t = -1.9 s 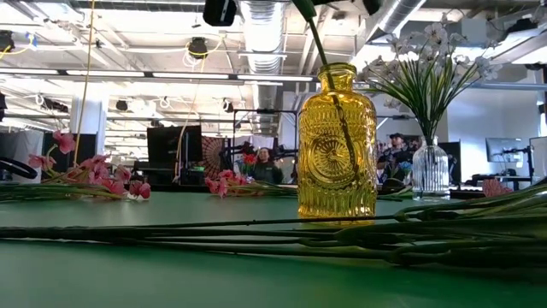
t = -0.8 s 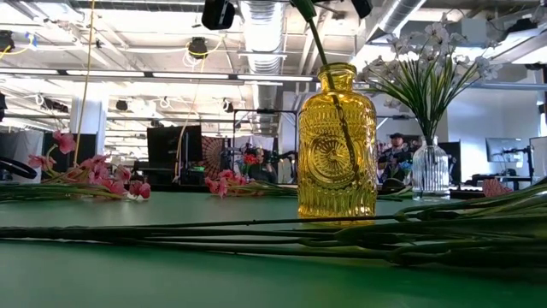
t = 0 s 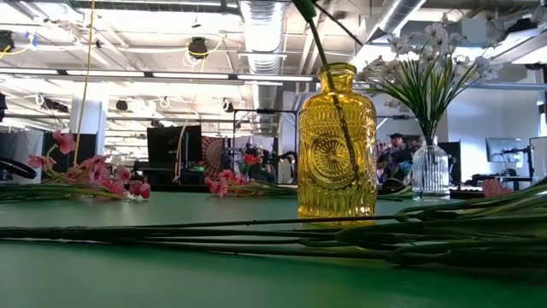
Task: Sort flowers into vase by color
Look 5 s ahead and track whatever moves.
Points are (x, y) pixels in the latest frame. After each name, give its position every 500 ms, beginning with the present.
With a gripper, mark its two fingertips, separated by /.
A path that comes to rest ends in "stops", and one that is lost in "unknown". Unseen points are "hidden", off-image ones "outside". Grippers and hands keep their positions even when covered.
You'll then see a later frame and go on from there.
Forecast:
robot's right gripper: (303, 3)/(303, 3) outside outside outside outside outside outside outside outside outside outside

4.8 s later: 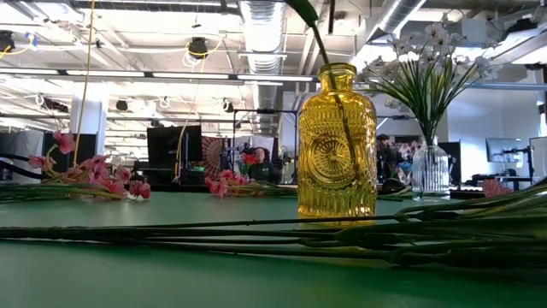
red flower bud on long dark stem: (332, 13) hidden hidden hidden (270, 26) (309, 27) (317, 27) (326, 26) (326, 29) (326, 45) (328, 68)

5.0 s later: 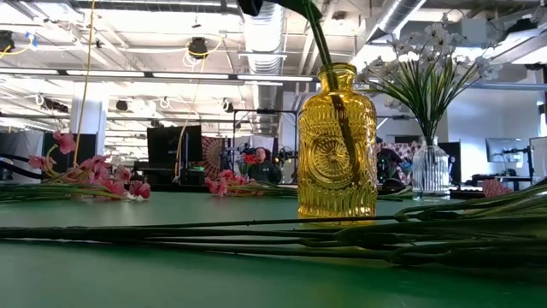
red flower bud on long dark stem: (328, 68) (326, 66) (321, 60) (283, 92) (267, 143) (278, 190) (278, 190) (278, 190) hidden (278, 190) (278, 190)
robot's left gripper: outside outside outside (242, 3)/outside (244, 52)/(246, 44) (256, 83)/(257, 78) (285, 149)/(292, 142) (301, 177)/(311, 174) (302, 185)/(312, 183) (302, 185)/(311, 181) (290, 159)/(298, 154)

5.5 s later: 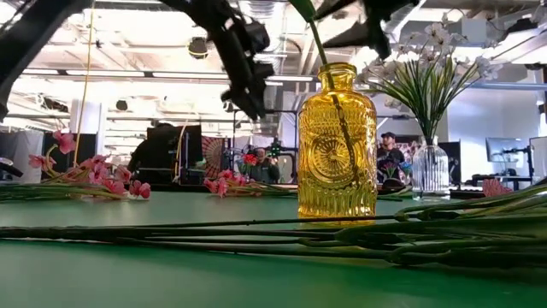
red flower bud on long dark stem: (278, 190) (278, 190) (278, 190) (278, 190) (278, 190) (283, 172) (296, 127) (294, 55) hidden hidden hidden
robot's left gripper: (257, 120)/(263, 118) (223, 84)/(229, 82) (201, 90)/(208, 88) (202, 90)/(209, 88) (203, 89)/(210, 87) (203, 89)/(210, 87) (217, 84)/(224, 79) (251, 38)/(255, 26) outside outside outside
robot's right gripper: (312, 20)/(323, 46) (272, 80)/(287, 102) (288, 164)/(307, 178) (300, 174)/(320, 183) (293, 189)/(313, 198) (304, 193)/(308, 195) (293, 149)/(295, 150) (294, 63)/(295, 65) outside outside outside

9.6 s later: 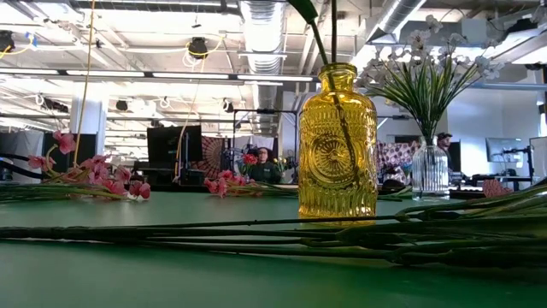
red flower bud on long dark stem: (333, 29) (332, 43) (330, 58) (330, 66) (331, 63) (332, 65) (336, 79) stops
green flower stem with broad leaf: (330, 80) (334, 78) (333, 78) (332, 75) (329, 69) (328, 66) (331, 77) stops
robot's left gripper: outside outside outside outside outside outside outside outside (266, 61)/(264, 56) (321, 130)/(323, 128) (333, 168)/(339, 167)

